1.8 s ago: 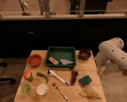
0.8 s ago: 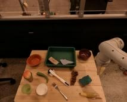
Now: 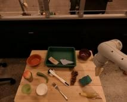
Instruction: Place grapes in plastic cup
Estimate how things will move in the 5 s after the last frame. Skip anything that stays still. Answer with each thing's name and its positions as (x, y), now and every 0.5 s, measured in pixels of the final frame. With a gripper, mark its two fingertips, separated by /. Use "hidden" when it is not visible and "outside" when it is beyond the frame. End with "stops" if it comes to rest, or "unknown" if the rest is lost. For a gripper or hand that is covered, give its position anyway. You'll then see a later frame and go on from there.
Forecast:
robot's right gripper: (96, 76)/(90, 61) (92, 78)/(82, 65) (86, 81)/(76, 69) (81, 83)/(70, 73) (81, 83)/(70, 73) (79, 82)/(68, 73) (78, 82)/(67, 73) (76, 80)/(65, 73) (76, 78)/(64, 72) (77, 77)/(65, 72) (79, 78)/(67, 73)

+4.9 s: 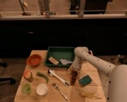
bunch of dark red grapes: (74, 78) (74, 78) (73, 76) (73, 76) (71, 74) (67, 72) (62, 71) (60, 71) (60, 71) (53, 71) (48, 71)
robot's right gripper: (79, 78)/(67, 73) (77, 77)/(69, 74) (73, 76)/(72, 75) (73, 75)/(72, 74) (72, 73)/(71, 73) (67, 70)/(66, 70) (62, 70)/(62, 69) (60, 70)/(59, 70) (60, 70)/(59, 69) (54, 69)/(53, 69) (49, 68)/(48, 68)

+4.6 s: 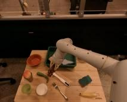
bunch of dark red grapes: (51, 71) (47, 71) (42, 75) (35, 80) (35, 79) (32, 81) (27, 84) (25, 86) (24, 87) (23, 89) (24, 89)
robot's right gripper: (52, 69)/(52, 68) (48, 69)/(47, 68) (42, 73)/(41, 72) (35, 77)/(34, 77) (35, 77)/(34, 77) (33, 78)/(32, 78) (26, 81)/(25, 81) (24, 85)/(23, 85) (23, 87)/(22, 87) stops

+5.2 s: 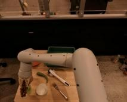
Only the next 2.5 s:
bunch of dark red grapes: (24, 89) (24, 88) (24, 88) (25, 88) (26, 88) (27, 89)
robot's right gripper: (23, 87)/(22, 87) (23, 86)/(22, 86) (25, 87)/(20, 86) (30, 87)/(15, 86) (31, 86)/(14, 86) (31, 86)/(14, 86)

